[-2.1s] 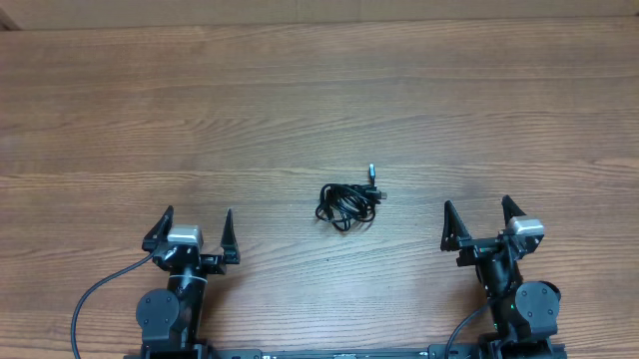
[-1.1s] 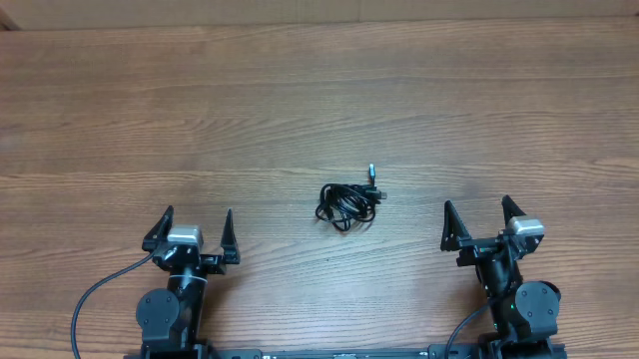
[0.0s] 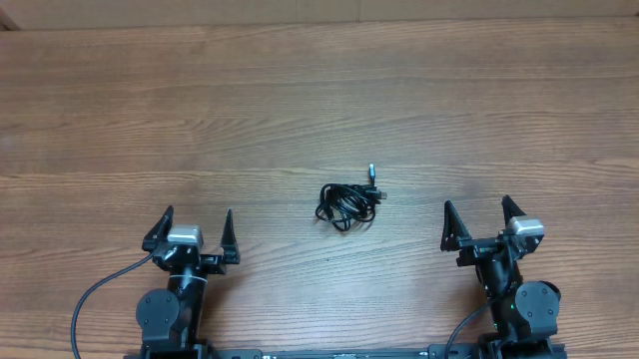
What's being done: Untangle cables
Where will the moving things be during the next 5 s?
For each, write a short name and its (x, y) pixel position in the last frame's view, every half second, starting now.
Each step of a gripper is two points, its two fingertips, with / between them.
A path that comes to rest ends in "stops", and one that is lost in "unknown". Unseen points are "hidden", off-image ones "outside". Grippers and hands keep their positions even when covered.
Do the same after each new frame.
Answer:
long black cable: (347, 203) (347, 203) (347, 203) (347, 203) (347, 203) (347, 203) (348, 204) (349, 207) (350, 207) (360, 177) (376, 188)
short black cable: (352, 202) (352, 202) (352, 202) (352, 202) (352, 202) (352, 202) (353, 203) (354, 206) (356, 207) (365, 177) (380, 188)
robot's left gripper: (175, 208)/(228, 212) (177, 209)/(229, 211) (181, 213)/(229, 211) (181, 220)/(231, 217) (180, 203)/(230, 195) (176, 183)/(228, 172) (236, 152)/(277, 134) (319, 193)/(352, 181) (341, 196)/(342, 196) (353, 165)/(354, 165) (376, 173)/(376, 173)
robot's right gripper: (450, 203)/(502, 198) (449, 204)/(501, 198) (445, 205)/(496, 198) (444, 208)/(494, 203) (444, 187)/(494, 187) (439, 163)/(491, 168) (421, 154)/(469, 157) (422, 160)/(470, 164) (423, 164)/(470, 168) (406, 168)/(449, 171) (403, 179)/(431, 185)

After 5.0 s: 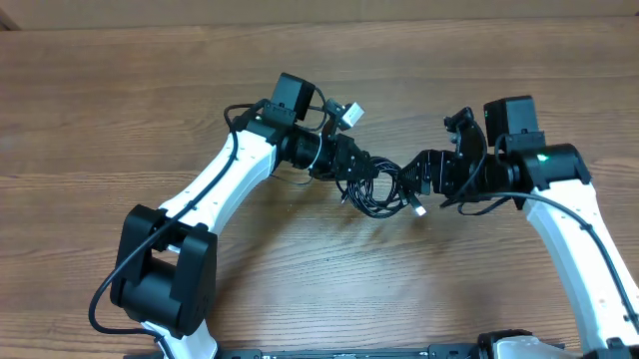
long black cable: (377, 187) (357, 190) (376, 207) (383, 213) (383, 213) (382, 213) (383, 213) (386, 213) stops
short black cable: (381, 187) (364, 190) (380, 206) (386, 212) (386, 212) (385, 212) (386, 212) stops
robot's left gripper: (375, 173)/(376, 173) (364, 178)/(369, 178) (349, 184)/(363, 185) (330, 184)/(352, 185) (307, 187)/(332, 186) (304, 188)/(332, 186) (306, 191)/(339, 188) (324, 190)/(359, 188) (331, 186)/(365, 185) (328, 187)/(357, 187) (323, 190)/(356, 189)
robot's right gripper: (402, 178)/(432, 183) (410, 190)/(417, 192) (402, 190)/(434, 197) (414, 219)/(450, 227) (392, 218)/(422, 212) (392, 233)/(426, 228) (385, 217)/(410, 213) (397, 226)/(405, 225) (401, 228)/(402, 227) (375, 219)/(396, 219) (390, 230)/(414, 231)

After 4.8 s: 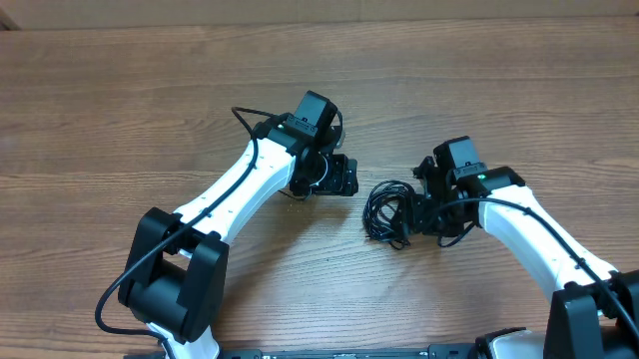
long black cable: (388, 213) (388, 213) (387, 213) (381, 211) (356, 208) (343, 210) (351, 231) (358, 243) stops
short black cable: (390, 214) (390, 214) (389, 214) (383, 212) (359, 210) (346, 209) (357, 234) (367, 250) stops
robot's left gripper: (324, 190)/(356, 189) (323, 190)/(356, 189) (323, 190)/(357, 189) (327, 181)/(357, 177) (324, 182)/(353, 170) (321, 191)/(350, 177) (319, 206)/(350, 193) (313, 212)/(349, 203) (314, 226)/(350, 236) (320, 226)/(345, 235) (340, 237)/(340, 237)
robot's right gripper: (395, 226)/(420, 228) (377, 238)/(402, 236) (393, 232)/(395, 232) (365, 212)/(365, 212) (349, 200)/(349, 200) (337, 179)/(337, 179) (364, 142)/(364, 142) (400, 199)/(419, 210) (408, 204)/(432, 217) stops

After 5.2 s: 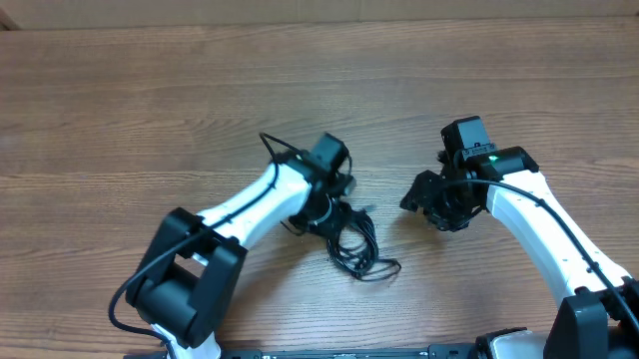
long black cable: (353, 243) (355, 194) (351, 186) (333, 183) (333, 184) (342, 189) (350, 194) (347, 197) (354, 194) (353, 196) (349, 204)
short black cable: (361, 250) (362, 201) (365, 193) (346, 190) (346, 192) (354, 197) (361, 202) (358, 205) (364, 202) (366, 203) (371, 206)
robot's left gripper: (333, 231)/(333, 231) (339, 176)/(339, 176) (338, 182)/(338, 182) (306, 172)/(306, 172) (320, 189)/(320, 189) (333, 185)/(333, 185) (342, 191)/(342, 191) (343, 192)/(344, 192) (355, 188)/(355, 188) (343, 190)/(343, 190) (282, 185)/(283, 185)
robot's right gripper: (402, 206)/(425, 217) (368, 215)/(386, 216) (400, 211)/(400, 211) (428, 212)/(428, 212) (371, 177)/(389, 179) (359, 200)/(373, 198) (360, 183)/(368, 182) (363, 194)/(377, 193) (359, 193)/(370, 192) (377, 198)/(377, 198) (404, 211)/(404, 211)

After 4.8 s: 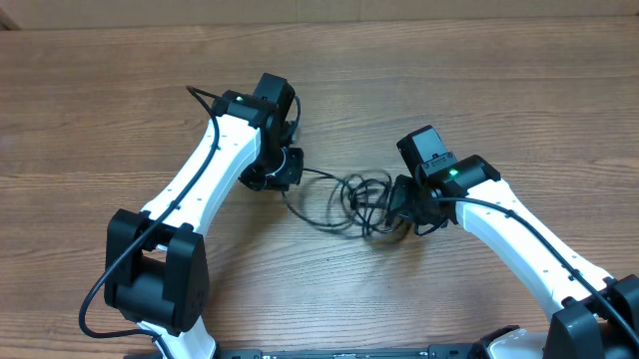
long black cable: (349, 202) (349, 206) (349, 210) (348, 211) (332, 198) (294, 163) (300, 161) (317, 162) (327, 184) (332, 224) (335, 246)
short black cable: (371, 205) (370, 208) (369, 210) (368, 211) (347, 197) (314, 161) (314, 165) (332, 169) (348, 185) (359, 215) (358, 229)
robot's left gripper: (286, 188)/(287, 188) (271, 186)/(292, 185) (300, 180)/(326, 179) (328, 196)/(350, 197) (328, 203)/(328, 203) (272, 152)/(274, 152) (268, 158)/(268, 158) (308, 145)/(308, 146) (298, 150)/(298, 150) (235, 144)/(235, 144) (239, 145)/(246, 145)
robot's right gripper: (405, 210)/(405, 210) (387, 204)/(387, 204) (359, 201)/(359, 201) (358, 201)/(358, 201) (369, 205)/(369, 205) (390, 196)/(409, 197) (358, 165)/(379, 166) (339, 191)/(346, 191) (390, 205)/(390, 205) (453, 196)/(453, 196) (402, 166)/(402, 166)

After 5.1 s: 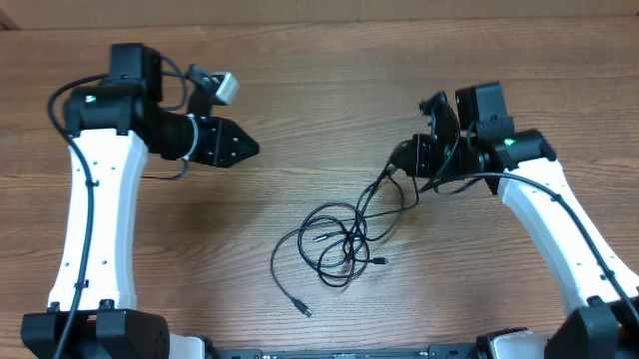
long black cable: (335, 245) (332, 220) (328, 224) (326, 220) (328, 220) (331, 220) (332, 218) (329, 206) (311, 173) (303, 144) (306, 140)
short black cable: (353, 227) (349, 165) (373, 154) (419, 164) (437, 186) (455, 208) (469, 225) (468, 223) (464, 211) (465, 211) (475, 212)
robot's left gripper: (249, 147)/(257, 148) (317, 171)/(329, 175) (336, 193)/(348, 197) (292, 178)/(306, 180) (275, 193)/(303, 193) (282, 210)/(307, 207) (303, 203)/(304, 203) (302, 204)/(302, 204) (273, 83)/(273, 83) (283, 57)/(284, 57) (299, 70)/(300, 70)
robot's right gripper: (395, 160)/(395, 160) (377, 73)/(377, 73) (382, 77)/(382, 77) (540, 91)/(540, 91) (512, 121)/(545, 140) (505, 126)/(538, 145) (504, 128)/(538, 147) (504, 130)/(537, 149) (463, 139)/(494, 150) (376, 166)/(403, 166) (352, 163)/(379, 163)

